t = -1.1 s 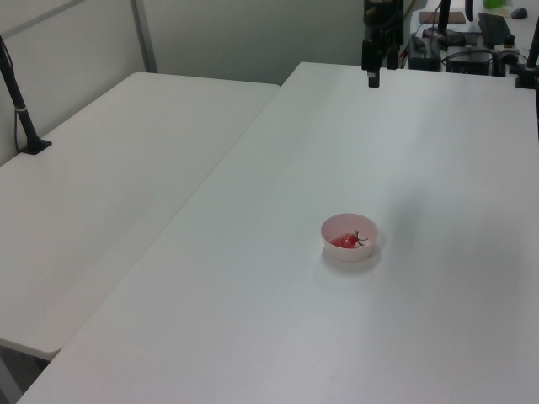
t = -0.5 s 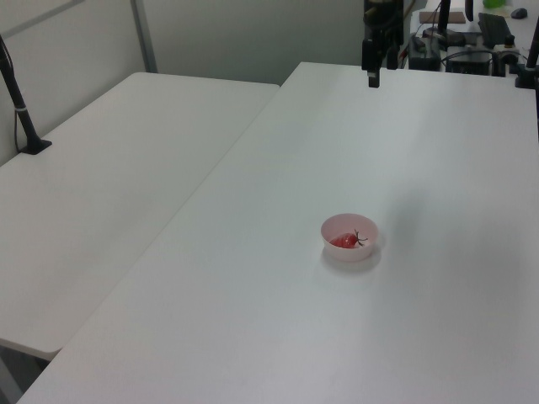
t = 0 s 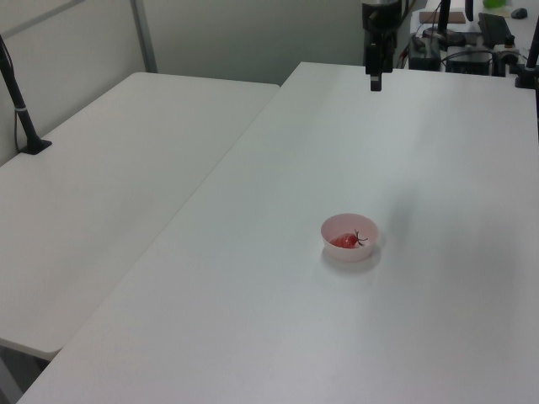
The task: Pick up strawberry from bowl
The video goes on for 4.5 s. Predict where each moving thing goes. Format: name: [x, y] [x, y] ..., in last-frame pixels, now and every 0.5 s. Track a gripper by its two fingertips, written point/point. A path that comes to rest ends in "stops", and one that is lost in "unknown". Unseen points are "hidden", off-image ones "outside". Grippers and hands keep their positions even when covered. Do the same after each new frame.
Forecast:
red strawberry: [346, 242] [346, 242] [346, 242] [346, 242] [346, 242] [346, 242] [347, 243] [341, 234] [333, 174] [339, 161]
gripper: [387, 73]/[376, 90] [364, 104]/[360, 122] [353, 137]/[355, 157] [348, 188]/[350, 207] [344, 218]/[346, 238] [351, 229]/[353, 250] [353, 239]/[355, 258] [347, 234]/[348, 246] [331, 173]/[329, 183] [348, 154]/[346, 164]

